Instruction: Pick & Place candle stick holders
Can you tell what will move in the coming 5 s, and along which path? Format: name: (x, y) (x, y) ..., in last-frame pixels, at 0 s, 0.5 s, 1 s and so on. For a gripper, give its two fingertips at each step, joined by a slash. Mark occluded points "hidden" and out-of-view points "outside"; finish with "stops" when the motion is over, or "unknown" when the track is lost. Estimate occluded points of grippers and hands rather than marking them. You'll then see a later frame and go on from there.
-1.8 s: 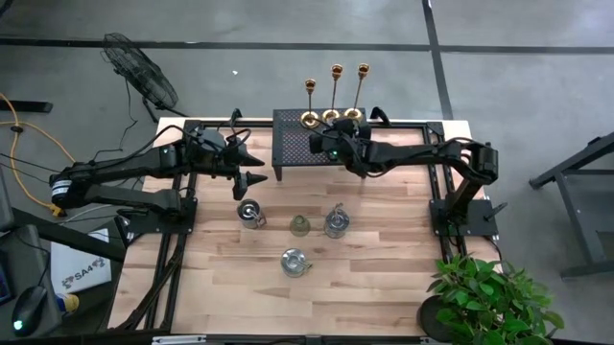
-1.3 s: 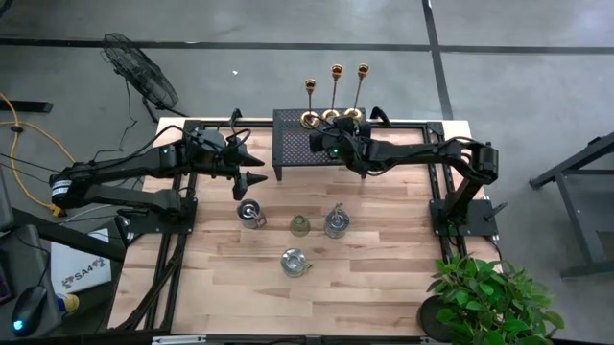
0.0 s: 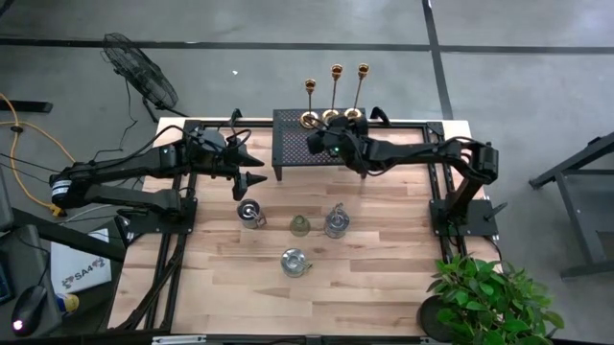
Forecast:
robot's right gripper: (320, 124)/(335, 118) (322, 121)/(338, 115) (326, 116)/(342, 108) (335, 149)/(349, 137) (343, 196)/(350, 183) (344, 212)/(350, 201) (344, 215)/(350, 204) stops

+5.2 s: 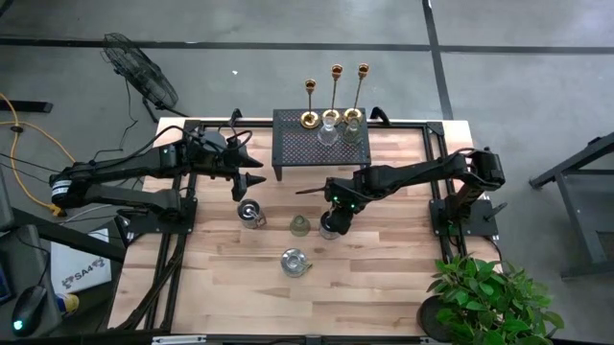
clear glass mug: (331, 224) (333, 226) (334, 226) (336, 225) (344, 222) (343, 210) (340, 178) (339, 160) (339, 155) (339, 151) (340, 148)
robot's right gripper: (344, 213)/(347, 208) (344, 213)/(344, 213) (344, 214)/(344, 213) (346, 211)/(346, 211) (351, 210)/(351, 210) (347, 200)/(347, 200) (343, 168)/(343, 168) (345, 144)/(345, 144) (345, 135)/(345, 135) stops

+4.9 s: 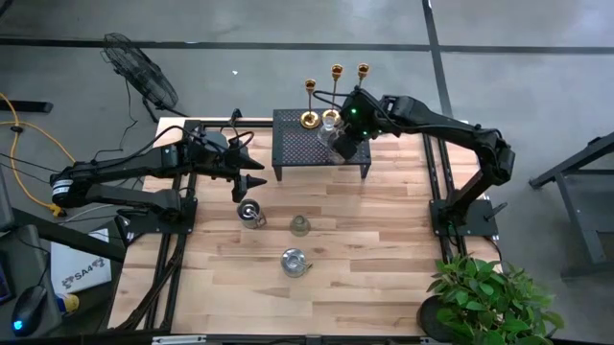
robot's right gripper: (346, 133)/(346, 133) (348, 131)/(348, 131) (350, 129)/(350, 129) (350, 128)/(350, 128) (348, 129)/(351, 127) (348, 128)/(352, 125) (350, 136)/(353, 132) (361, 156)/(365, 151) (375, 172)/(378, 168) (381, 184)/(384, 180) (381, 186)/(384, 182)

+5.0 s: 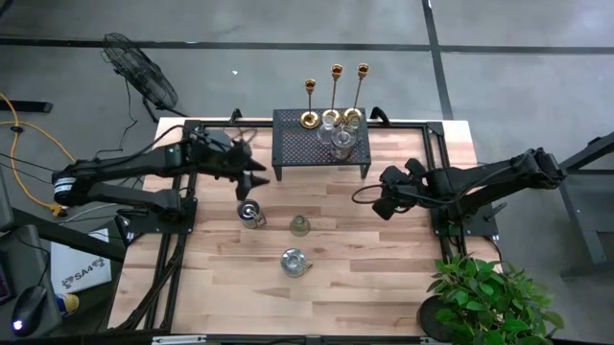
robot's left gripper: (266, 170)/(270, 181) (279, 197)/(277, 210) (290, 207)/(287, 220) (298, 216)/(293, 229) (305, 215)/(300, 228) (306, 216)/(300, 230) (307, 217)/(301, 231) (306, 217)/(301, 229) stops

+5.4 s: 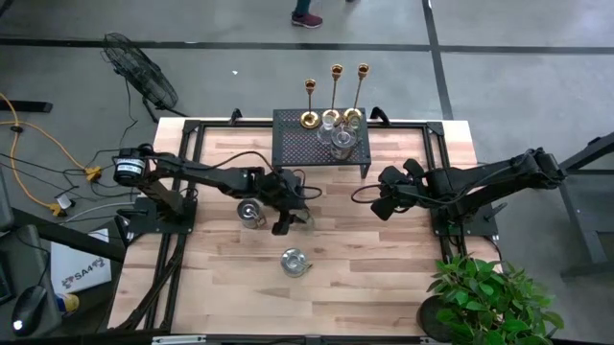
green glass candle holder: (303, 218) (303, 200) (304, 173) (305, 155) (306, 146) (308, 138) (308, 135) stops
robot's left gripper: (309, 211)/(306, 221) (309, 194)/(307, 205) (311, 165)/(311, 177) (304, 135)/(305, 146) (304, 126)/(306, 136) (306, 124)/(309, 133) (304, 120)/(309, 129) (303, 119)/(307, 128) (306, 121)/(311, 129) (306, 123)/(312, 134) (303, 118)/(310, 130)

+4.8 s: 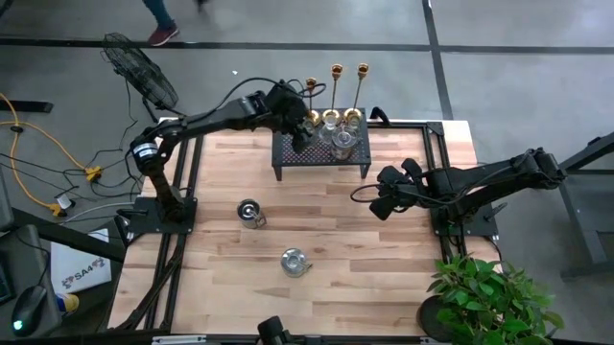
robot's left gripper: (305, 122)/(312, 134) (295, 113)/(304, 126) (292, 115)/(301, 128) (285, 135)/(292, 150) (260, 169)/(268, 184) (242, 186)/(253, 198) (236, 191)/(247, 203) (241, 196)/(248, 203) (245, 200)/(249, 204) (248, 204)/(251, 208) (251, 207)/(252, 207)

